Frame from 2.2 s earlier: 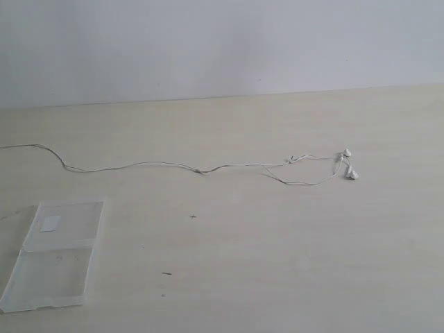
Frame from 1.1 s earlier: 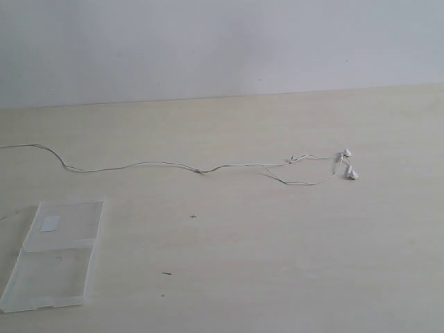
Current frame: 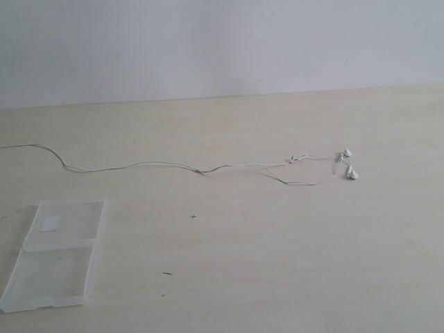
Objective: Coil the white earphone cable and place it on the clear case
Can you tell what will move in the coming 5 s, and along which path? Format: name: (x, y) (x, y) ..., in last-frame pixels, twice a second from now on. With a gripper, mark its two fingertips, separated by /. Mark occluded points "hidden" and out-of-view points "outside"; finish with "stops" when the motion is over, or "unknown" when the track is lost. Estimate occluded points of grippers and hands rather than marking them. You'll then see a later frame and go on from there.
white earphone cable: (201, 169) (201, 169) (201, 169) (201, 169) (201, 169) (201, 169) (201, 169) (201, 169) (201, 171) (197, 162) (171, 136)
right gripper: outside (277, 53)/(282, 44) (156, 85)/(165, 59) (98, 120)/(112, 94) (94, 140)/(109, 116) (101, 155)/(114, 133) (107, 168)/(119, 146) (111, 176)/(123, 154) (113, 183)/(120, 171) (100, 149)/(103, 145) (62, 78)/(66, 74)

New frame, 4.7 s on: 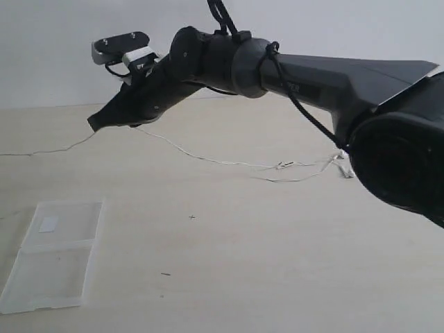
white earphone cable: (194, 155) (155, 123) (117, 111) (98, 118) (130, 134) (189, 125) (233, 128) (277, 131) (235, 141) (187, 153) (140, 165)
right gripper: (91, 125)/(94, 121) (43, 47)/(48, 43) outside outside outside outside outside outside outside outside outside

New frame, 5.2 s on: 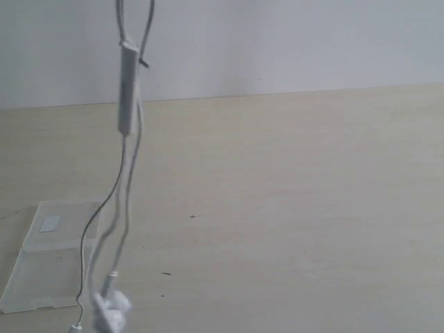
white earphone cable: (121, 170) (212, 133) (232, 117) (205, 116) (178, 115) (121, 139) (112, 141) (128, 130) (71, 166) (74, 172) (53, 215)

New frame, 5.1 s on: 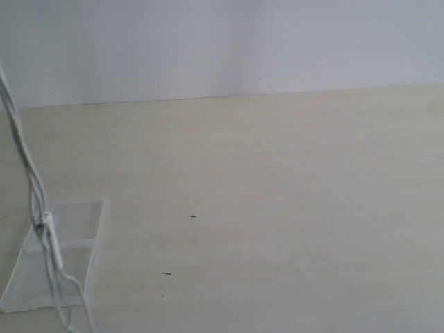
white earphone cable: (47, 225) (103, 182) (110, 169) (112, 169) (154, 154) (119, 178) (121, 183) (119, 178) (124, 168) (155, 147) (172, 157)
right gripper: outside outside outside (298, 70)/(353, 48) (219, 117)/(270, 91) (163, 118)/(215, 82) (88, 125)/(140, 84) (92, 107)/(131, 79) (94, 91)/(122, 75) (95, 89)/(117, 76) (128, 88)/(135, 82)

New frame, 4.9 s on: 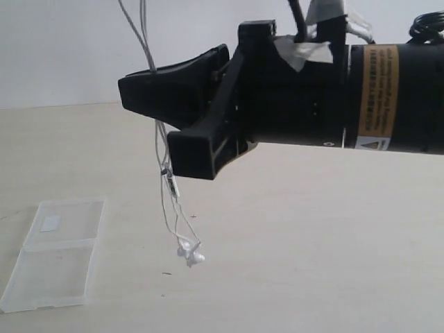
white earphone cable: (166, 153) (196, 177) (257, 128) (229, 132) (225, 121) (229, 125) (222, 112) (179, 108) (176, 114) (159, 112) (147, 111)
right gripper: (121, 94)/(128, 89) (155, 63)/(162, 57) (219, 2)/(225, 0) (239, 0)/(246, 0) (260, 0)/(267, 0) (260, 0)/(267, 0) (262, 0)/(269, 0) outside (166, 0)/(173, 0) (154, 0)/(161, 0) outside
left gripper: outside outside outside outside (56, 10)/(55, 25) (52, 0)/(49, 26) (54, 24)/(54, 31) (73, 83)/(76, 61) (93, 102)/(98, 72) (107, 108)/(108, 68) (112, 101)/(107, 58)

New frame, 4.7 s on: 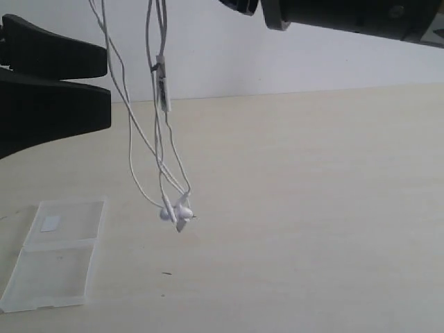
white earphone cable: (153, 114) (143, 109) (133, 104) (138, 100) (142, 101) (143, 103) (142, 99) (139, 96) (135, 92) (131, 83) (134, 77)
right gripper: (146, 0)/(153, 0) outside outside outside outside outside outside outside outside (217, 2)/(223, 0) (229, 18)/(233, 10)
left gripper: (110, 109)/(106, 62) (113, 95)/(108, 56) (117, 82)/(110, 50) (150, 95)/(128, 59) (178, 106)/(145, 68) (176, 99)/(153, 76) (169, 93)/(158, 81) (164, 91)/(158, 84) (157, 88)/(153, 84) (140, 76)/(137, 72) (129, 62)/(126, 57)

